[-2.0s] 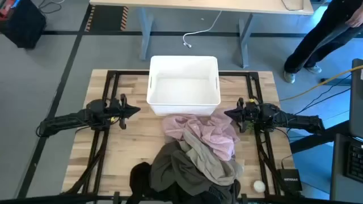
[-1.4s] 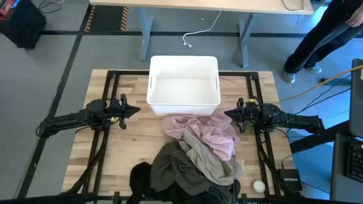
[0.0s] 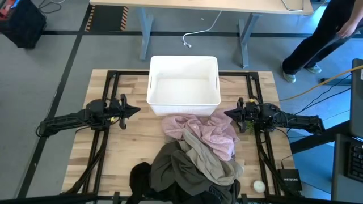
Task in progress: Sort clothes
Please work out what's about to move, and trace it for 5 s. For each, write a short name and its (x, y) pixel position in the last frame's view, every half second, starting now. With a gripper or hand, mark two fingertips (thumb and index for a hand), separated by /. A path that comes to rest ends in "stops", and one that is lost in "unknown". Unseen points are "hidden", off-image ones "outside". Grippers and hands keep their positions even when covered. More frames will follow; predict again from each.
hand on the left: (337, 33)/(341, 37) (332, 44)/(336, 47) (334, 39)/(337, 43) (340, 32)/(344, 36) (339, 32)/(342, 36) (352, 34)/(356, 37) (355, 45)/(358, 48) outside outside outside outside
robot's left gripper: (140, 109)/(140, 109) (140, 109)/(140, 109) (140, 109)/(140, 109) (139, 107)/(139, 107) (137, 104)/(137, 104) (137, 104)/(137, 104) (132, 93)/(132, 93) stops
robot's right gripper: (224, 113)/(224, 113) (224, 113)/(224, 113) (224, 113)/(224, 113) (225, 111)/(225, 110) (229, 109)/(228, 109) (238, 109)/(234, 103) (218, 121)/(217, 113) (214, 142)/(214, 134) (214, 149)/(215, 137) (208, 139)/(209, 128) (208, 130)/(208, 130)

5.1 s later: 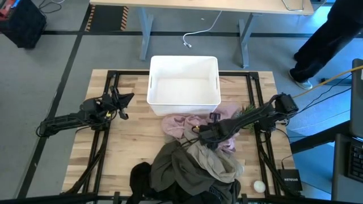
pink shirt: (204, 126) (198, 122) (190, 99) (184, 89) (179, 83) (179, 89) (180, 91) (179, 91) (179, 90) (180, 89) (184, 87)
hand on the left: outside (336, 20)/(341, 24) (345, 24)/(349, 28) outside outside (334, 40)/(337, 44) (329, 33)/(323, 39) (318, 35)/(309, 38) (297, 39)/(290, 40) (273, 43)/(267, 45) (238, 36)/(232, 38)
hand on the right: outside outside outside outside outside outside outside (357, 49)/(354, 52) (346, 52)/(340, 57) (327, 57)/(316, 66) (306, 43)/(294, 60)
robot's right gripper: (208, 128)/(208, 127) (204, 113)/(204, 112) (199, 79)/(200, 78) (203, 32)/(204, 31) (185, 56)/(186, 55) (180, 66)/(186, 59) (180, 91)/(182, 80) (175, 110)/(175, 100) (174, 105)/(174, 104) (175, 91)/(175, 91) (199, 77)/(199, 76)

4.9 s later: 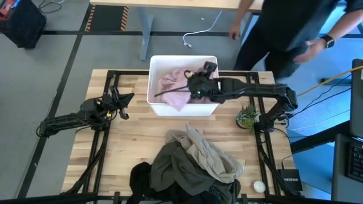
beige garment: (207, 154) (207, 154) (207, 154) (207, 154) (207, 154) (207, 153) (206, 153) (205, 152) (204, 152) (202, 146) (201, 141)
hand on the left: (239, 37)/(233, 40) (233, 30)/(229, 32) (226, 33)/(221, 35) (223, 37)/(218, 38) (220, 38)/(215, 40) (212, 41)/(207, 43) (199, 32)/(194, 34) (179, 15)/(175, 17) (127, 13)/(122, 11) (88, 18)/(83, 18) outside
hand on the right: (306, 43)/(294, 60) outside outside outside outside (258, 49)/(258, 57) (214, 32)/(211, 38) (165, 18)/(160, 19) (120, 16)/(117, 24) (106, 43)/(109, 50) outside
robot's right gripper: (197, 73)/(197, 73) (202, 82)/(205, 76) (210, 134)/(210, 123) (210, 164)/(210, 153) (206, 168)/(206, 157) (202, 166)/(202, 156) (206, 164)/(206, 154) (208, 179)/(207, 168) (205, 167)/(206, 156) (207, 153)/(209, 144) (206, 143)/(206, 143)

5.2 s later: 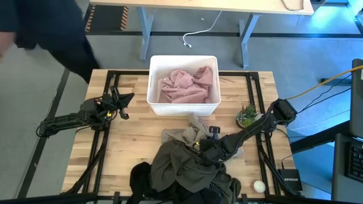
beige garment: (200, 140) (199, 135) (192, 121) (182, 87) (191, 72) (189, 79) stops
robot's right gripper: (206, 143)/(206, 142) (206, 137)/(206, 136) (200, 121)/(200, 121) (202, 74)/(203, 73) (205, 48)/(206, 48) (195, 71)/(197, 69) (198, 72)/(204, 63) (197, 139)/(197, 128) (194, 170)/(193, 159) (189, 160)/(188, 150) (187, 151)/(186, 145)

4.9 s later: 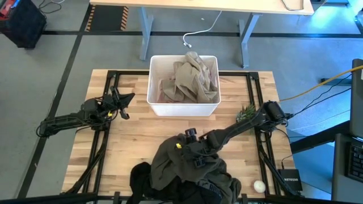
dark grey garment: (191, 164) (192, 162) (192, 148) (196, 116) (195, 117) (195, 123) (195, 125) (194, 125) (192, 121) (190, 120) (187, 120)
robot's right gripper: (188, 152)/(186, 145) (186, 134)/(186, 132) (190, 99)/(190, 98) (213, 32)/(214, 31) (188, 52)/(192, 48) (202, 88)/(207, 76) (222, 133)/(224, 121) (216, 151)/(213, 142) (208, 141)/(205, 133) (205, 132)/(205, 131) (196, 121)/(196, 121)

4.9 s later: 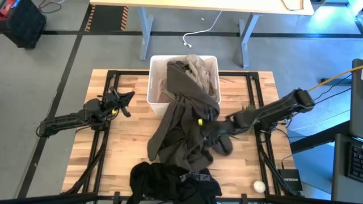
dark grey garment: (188, 121) (182, 118) (183, 113) (184, 113) (184, 112) (184, 112) (184, 112) (181, 110) (179, 108) stops
robot's right gripper: (197, 127)/(197, 126) (195, 75)/(195, 75) (196, 52)/(196, 51) (190, 64)/(196, 55) (208, 108)/(210, 97) (218, 120)/(219, 112) (202, 125)/(203, 116) (184, 118)/(187, 108) (175, 83)/(182, 73) (195, 66)/(202, 58) (208, 79)/(214, 69)

